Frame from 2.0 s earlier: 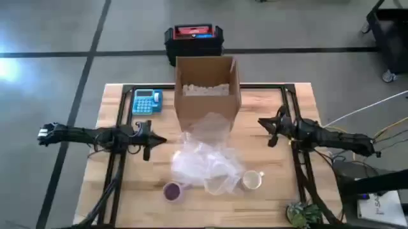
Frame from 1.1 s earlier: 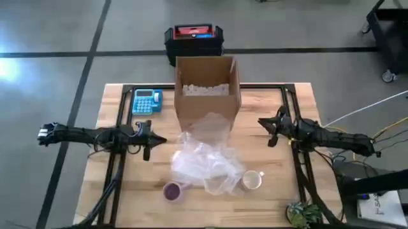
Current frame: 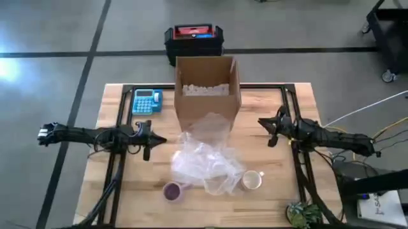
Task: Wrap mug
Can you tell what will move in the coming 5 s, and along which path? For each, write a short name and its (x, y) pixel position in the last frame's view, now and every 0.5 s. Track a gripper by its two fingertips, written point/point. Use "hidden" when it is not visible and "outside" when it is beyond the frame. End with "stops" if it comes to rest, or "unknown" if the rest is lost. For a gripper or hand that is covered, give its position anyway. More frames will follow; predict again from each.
left gripper: (167, 139)/(167, 141) (167, 139)/(167, 141) (167, 139)/(167, 141) (167, 139)/(167, 141) (166, 134)/(166, 135) (168, 130)/(168, 131) (176, 130)/(176, 131) (191, 133)/(191, 134) (199, 135)/(199, 137) stops
right gripper: (258, 119)/(258, 122) (258, 119)/(258, 122) (258, 119)/(258, 122) (258, 119)/(258, 122) (258, 119)/(258, 122) (258, 119)/(258, 122) (260, 116)/(259, 118) (253, 125)/(253, 130) (247, 141)/(249, 151) (250, 159)/(253, 170) (250, 166)/(252, 173)

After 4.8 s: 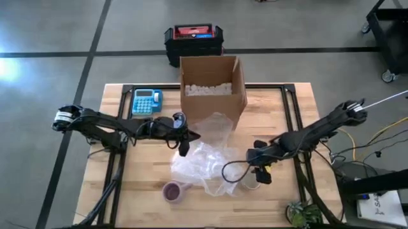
white mug: (251, 181) (253, 176) (256, 162) (258, 149) (260, 142) (261, 142) hidden hidden (261, 142) stops
bubble wrap sheet: (214, 156) (214, 156) (214, 156) (214, 156) (214, 156) (213, 155) (212, 155) (211, 156) (209, 156) (218, 156) (223, 156)
bubble wrap sheet: (201, 164) (201, 164) (201, 164) (201, 164) (201, 164) (199, 164) (192, 164) (185, 163) (178, 163) (166, 157) (155, 157)
left gripper: (201, 135)/(201, 137) (201, 135)/(201, 137) (201, 135)/(201, 137) (202, 135)/(202, 136) (204, 143)/(204, 145) (198, 155)/(197, 157) (187, 154)/(186, 156) (189, 153)/(189, 155) (192, 153)/(191, 155) (158, 155)/(157, 157) (177, 145)/(173, 153)
right gripper: (249, 165)/(252, 174) (251, 167)/(252, 170) (253, 154)/(254, 157) (255, 140)/(256, 143) (244, 135)/(245, 142) (231, 143)/(232, 154) (233, 147)/(235, 155) (223, 148)/(225, 156) (214, 149)/(214, 156) (231, 154)/(232, 156) (230, 153)/(231, 155)

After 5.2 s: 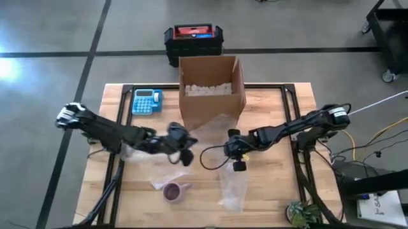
purple mug: (174, 192) (174, 192) (174, 192) (174, 192) (174, 192) (174, 192) (174, 192) (174, 192) (173, 193) (166, 195) (161, 197)
bubble wrap sheet: (223, 156) (223, 159) (223, 161) (223, 163) (224, 163) (225, 165) (226, 166) (228, 168) (227, 169) (221, 169) (215, 168)
left gripper: (198, 140)/(193, 151) (196, 147)/(192, 157) (194, 154)/(191, 162) (194, 157)/(192, 163) (195, 158)/(193, 162) (195, 158)/(194, 161) (193, 157)/(191, 159) (190, 155)/(189, 158) (204, 157)/(203, 161) (194, 164)/(193, 167) (186, 166)/(185, 169)
right gripper: (227, 153)/(228, 155) (234, 158)/(235, 161) (241, 164)/(242, 166) (244, 169)/(244, 172) (242, 175)/(244, 177) (244, 180)/(246, 184) (254, 189)/(256, 192) (264, 198)/(266, 200) (262, 198)/(263, 201) (259, 193)/(261, 196) (256, 190)/(258, 194)

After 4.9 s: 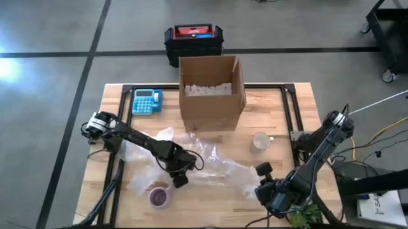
bubble wrap sheet: (215, 168) (215, 168) (218, 169) (218, 169) (217, 169) (219, 170) (221, 170) (221, 170) (222, 170) (224, 169) (226, 169)
right gripper: (258, 191)/(259, 193) (246, 188)/(250, 198) (260, 186)/(262, 196) (259, 190)/(260, 197) (250, 190)/(251, 198) (254, 189)/(255, 196) (262, 192)/(263, 198) (259, 197)/(261, 204) (265, 190)/(266, 194) (272, 178)/(273, 181) (275, 173)/(275, 175)

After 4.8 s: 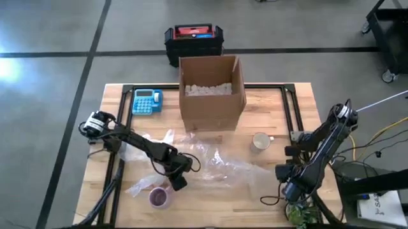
white mug: (261, 142) (261, 142) (261, 142) (261, 142) (261, 142) (261, 142) (261, 142) (255, 148) (241, 164) (230, 176) (230, 176)
left gripper: (182, 169)/(180, 171) (185, 169)/(184, 172) (188, 169)/(187, 172) (192, 169)/(190, 172) (197, 166)/(195, 172) (206, 163)/(203, 169) (215, 158)/(212, 167) (219, 156)/(216, 166) (221, 157)/(219, 163) (222, 159)/(221, 161) (222, 161)/(221, 163)
right gripper: (277, 171)/(277, 174) (271, 175)/(272, 178) (266, 179)/(267, 182) (262, 180)/(263, 185) (262, 173)/(263, 179) (261, 159)/(263, 168) (260, 144)/(261, 154) (254, 149)/(255, 157) (242, 165)/(244, 170) (235, 177)/(238, 181) (247, 176)/(249, 180)

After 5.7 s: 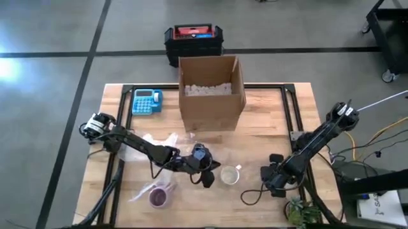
left gripper: (221, 164)/(221, 165) (222, 162)/(221, 163) (222, 163)/(221, 165) (223, 164)/(222, 166) (224, 166)/(223, 167) (214, 169)/(214, 170) (203, 169)/(203, 170) (204, 167)/(203, 169) (210, 164)/(208, 170) (215, 164)/(214, 169) (221, 165)/(219, 167)
right gripper: (265, 174)/(265, 178) (258, 175)/(259, 177) (233, 170)/(234, 173) (239, 169)/(241, 175) (254, 168)/(256, 178) (237, 167)/(240, 177) (221, 159)/(222, 169) (224, 163)/(225, 166) (231, 163)/(231, 166) (233, 154)/(234, 157) (235, 144)/(236, 148)

